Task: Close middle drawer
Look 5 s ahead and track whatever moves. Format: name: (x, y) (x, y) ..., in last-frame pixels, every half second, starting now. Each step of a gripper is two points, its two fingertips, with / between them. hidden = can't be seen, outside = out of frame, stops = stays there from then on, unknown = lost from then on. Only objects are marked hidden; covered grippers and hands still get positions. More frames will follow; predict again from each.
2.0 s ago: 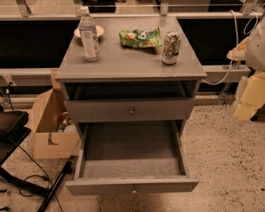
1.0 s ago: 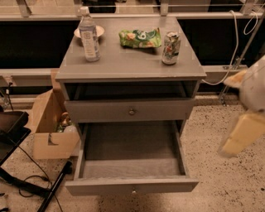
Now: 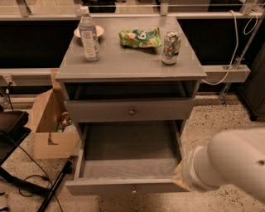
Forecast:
gray wooden drawer: (132, 157) (132, 157) (132, 157) (132, 157) (132, 157) (132, 157) (132, 157) (132, 157) (132, 157) (132, 156) (132, 151)
robot gripper: (173, 179)/(182, 186) (169, 202)/(178, 205) (166, 210)/(175, 210) (163, 210)/(171, 210) outside outside outside outside outside (136, 207)/(142, 209) (135, 196)/(142, 201)

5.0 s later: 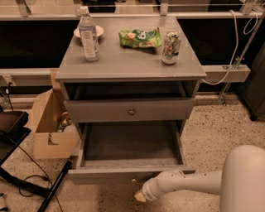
gray wooden drawer: (132, 151) (132, 149) (132, 144) (132, 140) (132, 134) (132, 129) (132, 128) stops
robot gripper: (135, 196)/(142, 201) (135, 194)/(142, 198) (135, 187)/(142, 191) (136, 182)/(143, 186) (138, 174)/(145, 178) (141, 164)/(147, 168) (144, 155)/(150, 158) (145, 155)/(152, 159) (146, 166)/(152, 170) (151, 175)/(157, 178) (165, 177)/(172, 182)

